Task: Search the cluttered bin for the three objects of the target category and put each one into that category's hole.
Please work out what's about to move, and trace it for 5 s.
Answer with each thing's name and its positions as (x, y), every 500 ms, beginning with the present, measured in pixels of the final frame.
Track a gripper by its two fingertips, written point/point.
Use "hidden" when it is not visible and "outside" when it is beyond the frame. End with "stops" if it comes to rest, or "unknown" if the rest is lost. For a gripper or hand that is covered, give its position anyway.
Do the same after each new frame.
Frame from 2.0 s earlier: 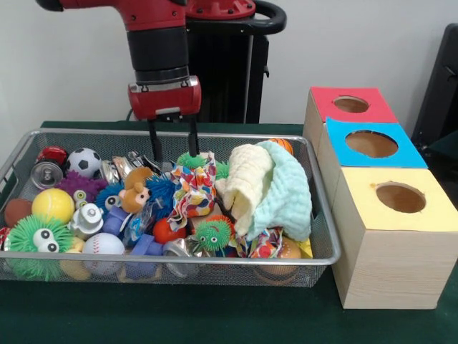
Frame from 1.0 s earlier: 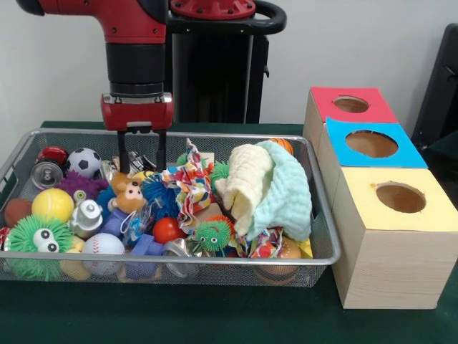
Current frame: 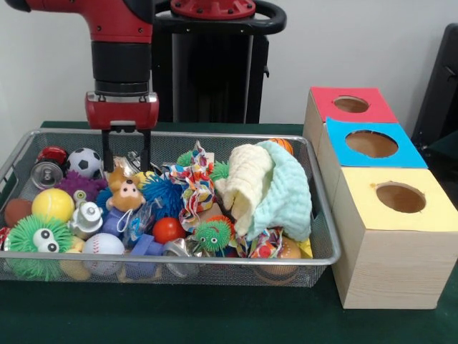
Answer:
brown plush monkey: (125, 191) (125, 191) (125, 191) (138, 192) (138, 191) (127, 190) (106, 190) (90, 189) (93, 183) (103, 167) (114, 151)
gripper: (139, 171)/(112, 172) (124, 166)/(95, 166) (139, 180)/(110, 181) (158, 192)/(131, 195) (153, 195)/(127, 196) (133, 190)/(106, 190) (95, 186)/(95, 186) (83, 187)/(83, 187) (90, 178)/(90, 178) (97, 160)/(97, 160) (108, 145)/(108, 145)

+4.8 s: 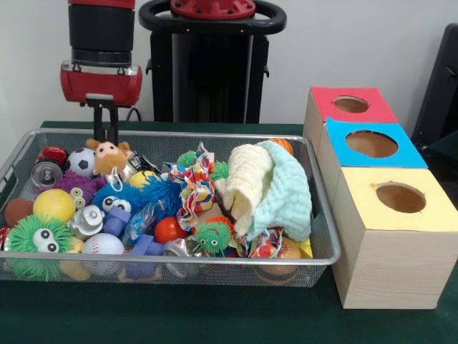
brown plush monkey: (110, 156) (122, 142) (159, 130) (204, 119) (223, 110) (256, 97) (291, 72) (287, 62) (291, 61) (314, 64) (319, 74)
gripper: (104, 150)/(104, 150) (118, 135)/(118, 135) (152, 123)/(152, 123) (198, 112)/(198, 112) (215, 103)/(215, 103) (250, 89)/(250, 89) (282, 64)/(282, 64) (278, 54)/(278, 54) (284, 54)/(284, 54) (311, 58)/(311, 58) (313, 67)/(313, 67)

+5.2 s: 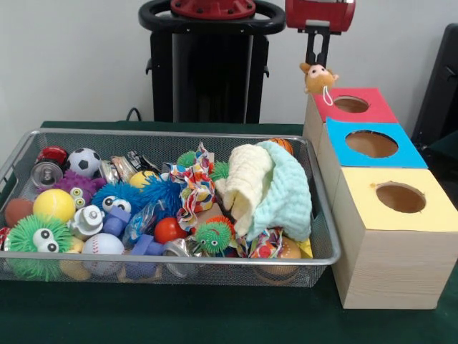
brown plush monkey: (318, 79) (329, 90) (341, 93) (341, 100) (341, 110) (346, 109) (352, 107) (358, 106) (359, 104) (352, 103) (345, 102)
gripper: (312, 72)/(312, 72) (323, 83)/(323, 83) (335, 85)/(335, 85) (335, 92)/(335, 92) (335, 103)/(335, 103) (339, 102)/(339, 102) (348, 100)/(348, 100) (355, 98)/(355, 98) (354, 100)/(354, 100) (345, 98)/(345, 98) (337, 98)/(337, 98)

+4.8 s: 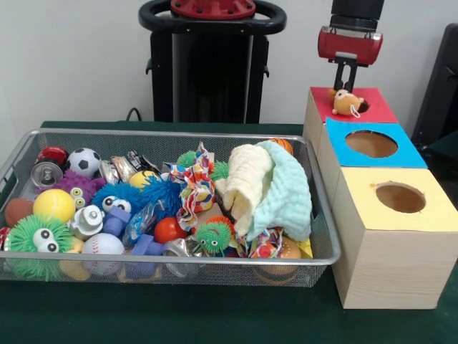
gripper: (338, 98)/(338, 98) (336, 100)/(336, 100) (338, 101)/(338, 101) (338, 101)/(338, 101) (346, 102)/(346, 102) (349, 103)/(349, 103) (349, 103)/(349, 103) (348, 103)/(348, 103) (348, 103)/(348, 103) (359, 103)/(342, 102) (358, 102)/(341, 101)

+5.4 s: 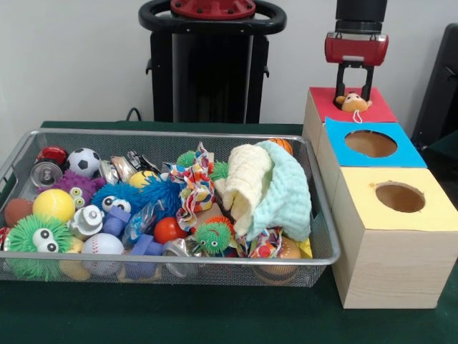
gripper: (358, 101)/(340, 100) (341, 98)/(341, 98) (341, 97)/(341, 97) (339, 94)/(339, 94) (345, 95)/(323, 91) (344, 93)/(322, 90) (349, 86)/(326, 82) (353, 83)/(329, 80) (350, 85)/(325, 81) (336, 103)/(313, 98) (329, 113)/(306, 107)

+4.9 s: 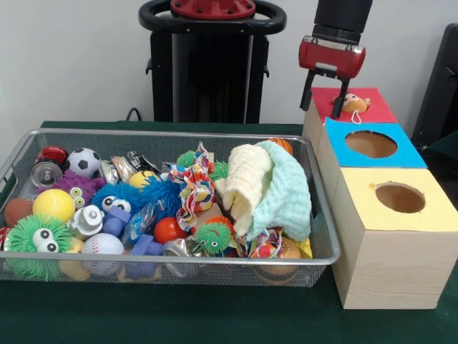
gripper: (329, 113)/(306, 108) (330, 112)/(306, 106) (332, 101)/(310, 96) (341, 92)/(317, 88) (356, 99)/(333, 96) (359, 103)/(336, 100) (360, 103)/(337, 99) (353, 94)/(330, 90) (327, 81)/(304, 75) (281, 84)/(259, 77) (250, 102)/(227, 96)

